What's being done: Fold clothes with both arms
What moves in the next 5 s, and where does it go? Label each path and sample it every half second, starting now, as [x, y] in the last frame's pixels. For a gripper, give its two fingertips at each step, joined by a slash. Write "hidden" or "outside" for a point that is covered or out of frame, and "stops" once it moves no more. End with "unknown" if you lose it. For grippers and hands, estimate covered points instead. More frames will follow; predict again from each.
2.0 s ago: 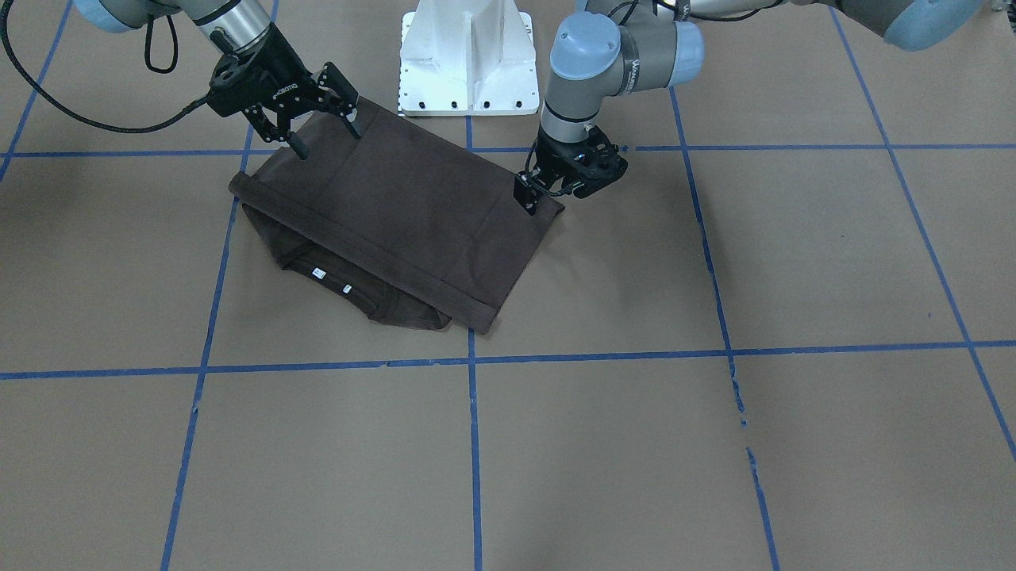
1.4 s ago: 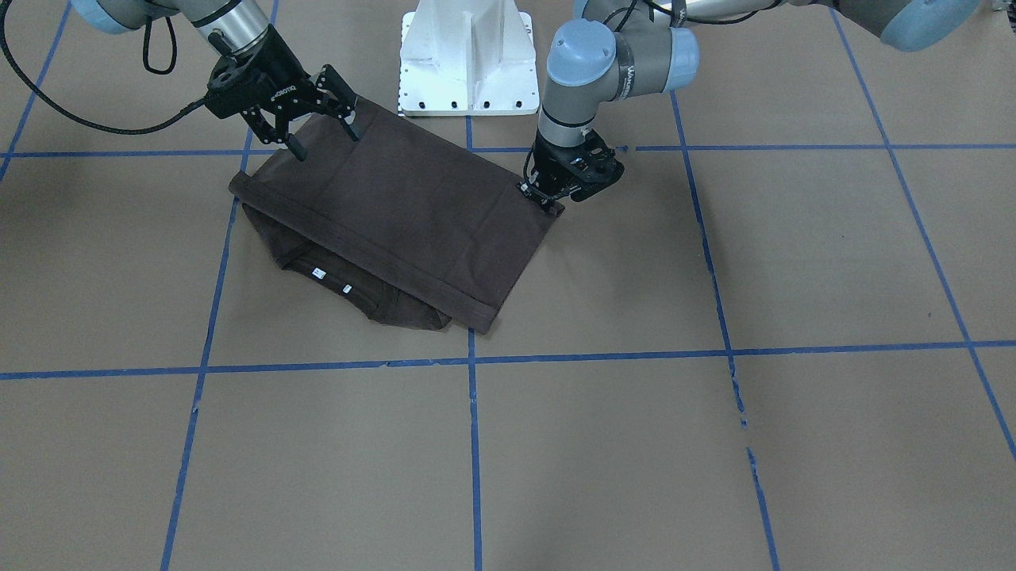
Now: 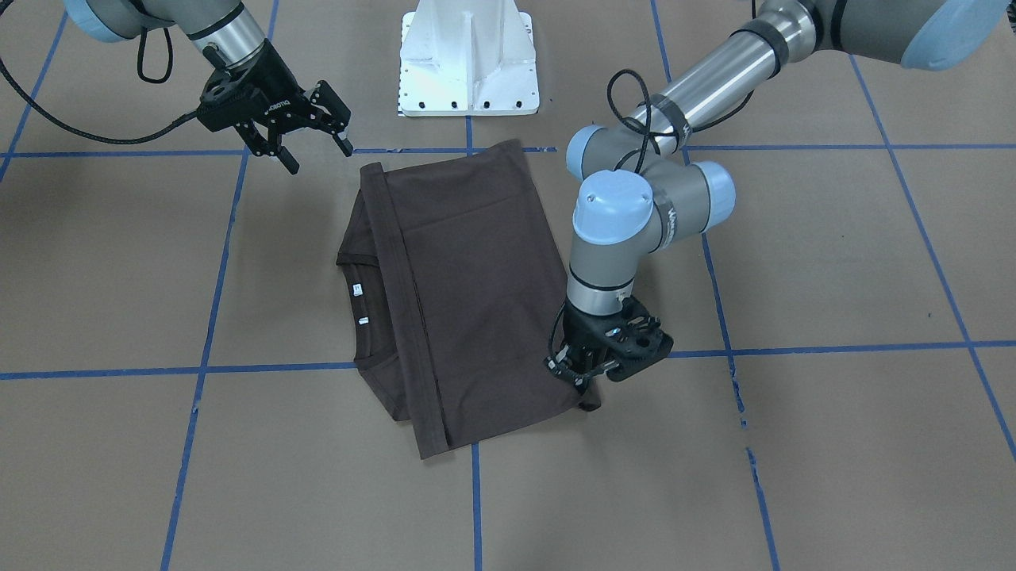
robot's left gripper: [580, 389]/[579, 390] [577, 430]/[554, 437] [612, 420]/[555, 435] [641, 338]/[579, 346] [643, 313]/[581, 320] [633, 307]/[572, 314] stops
robot's right gripper: [350, 156]/[300, 173] [360, 163]/[311, 179] [392, 185]/[338, 194] [410, 197]/[355, 201] [412, 184]/[361, 188] [408, 185]/[358, 188] [400, 186]/[350, 189] [391, 190]/[340, 192] [361, 203]/[308, 204] [329, 202]/[272, 202] [373, 235]/[314, 236]

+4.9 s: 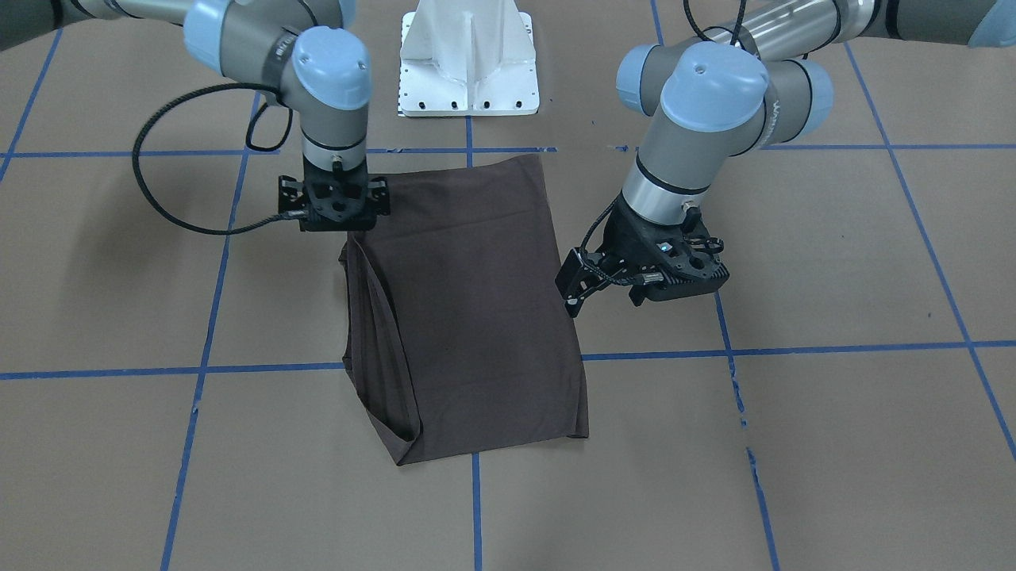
robot's left gripper: [630, 304]/[571, 313] [630, 303]/[571, 311] [629, 301]/[569, 309] [629, 300]/[569, 307] [626, 299]/[566, 306] [623, 294]/[562, 300] [588, 233]/[537, 242] [551, 186]/[513, 202] [548, 168]/[513, 187] [541, 158]/[510, 178] [542, 160]/[513, 180]
robot's right gripper: [365, 227]/[306, 229] [402, 285]/[344, 288] [391, 299]/[335, 302] [383, 302]/[326, 304] [349, 319]/[289, 323] [342, 335]/[279, 341] [362, 300]/[298, 310] [377, 240]/[316, 248] [387, 230]/[327, 237] stops

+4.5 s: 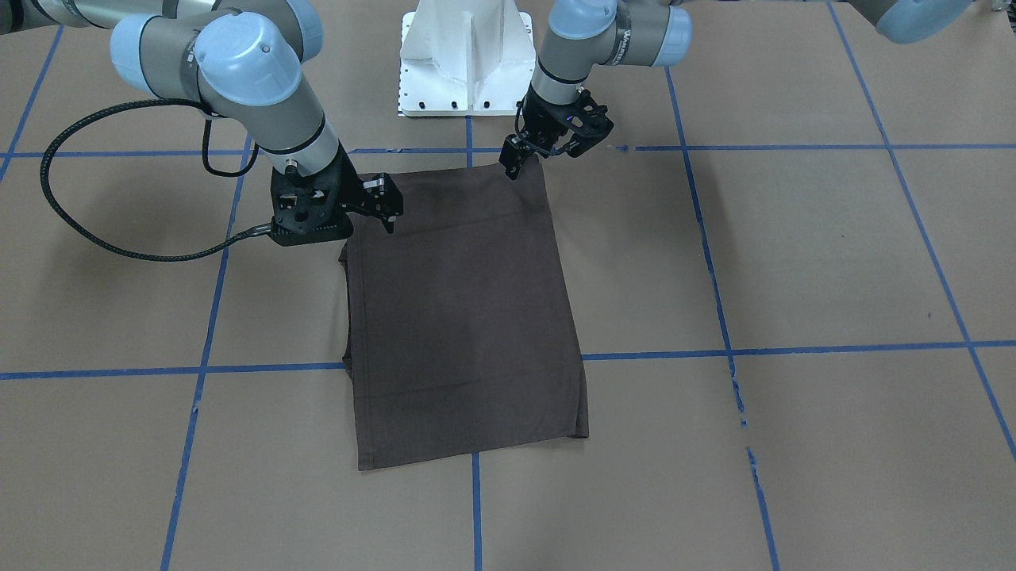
robot's left gripper: [541, 158]/[510, 178] [542, 160]/[514, 180] [539, 163]/[517, 179] [528, 169]/[526, 171] [526, 153]/[525, 154] stops
robot's right gripper: [389, 229]/[329, 236] [388, 228]/[328, 236] [388, 228]/[328, 236] [387, 228]/[327, 236] [392, 214]/[334, 216] [417, 188]/[367, 177] [403, 187]/[359, 172] [393, 188]/[349, 172] stops

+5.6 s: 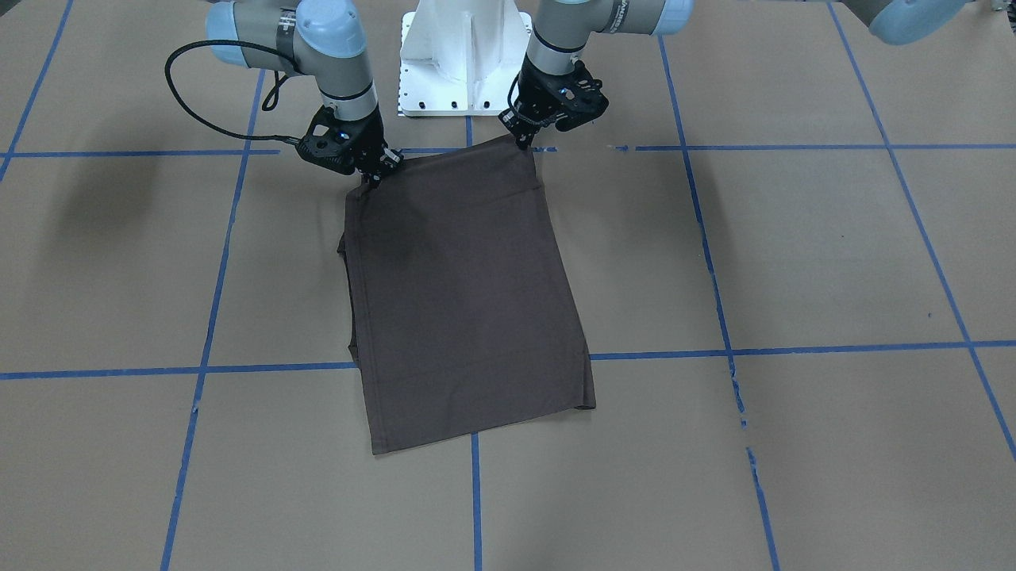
dark brown t-shirt: [463, 295] [467, 269] [470, 244] [474, 238] [478, 256] [479, 276] [478, 297] [478, 308] stops
robot's left gripper: [522, 148]/[521, 148] [522, 144]/[521, 145] [520, 115]/[518, 116] [519, 78]/[518, 78] [540, 130]/[539, 131] [567, 204]/[566, 205] [587, 285]/[584, 287] [664, 355]/[622, 375] [720, 349]/[665, 365] [905, 336]/[837, 339] outside
robot's right gripper: [377, 187]/[370, 184] [380, 180]/[377, 179] [388, 150]/[386, 150] [391, 117]/[389, 116] [394, 175]/[392, 174] [422, 277]/[419, 276] [416, 339]/[412, 337] [422, 392]/[383, 375] [372, 415]/[312, 396] [119, 414]/[40, 415] outside

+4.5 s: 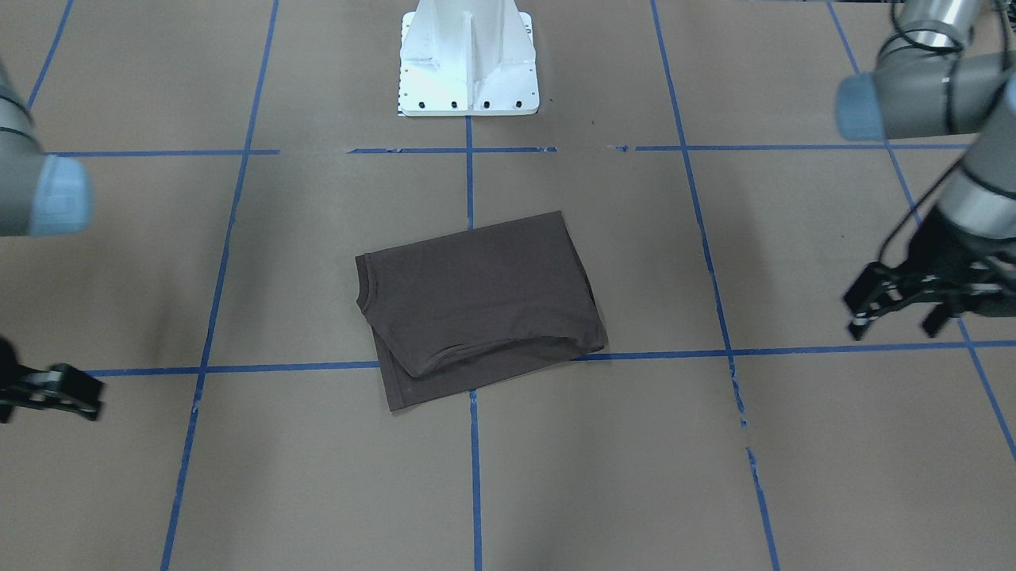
robot's left gripper: [914, 336]/[845, 338] outside outside outside outside outside outside outside outside outside outside
robot's right gripper: [110, 413]/[30, 415] outside outside outside outside outside outside stops

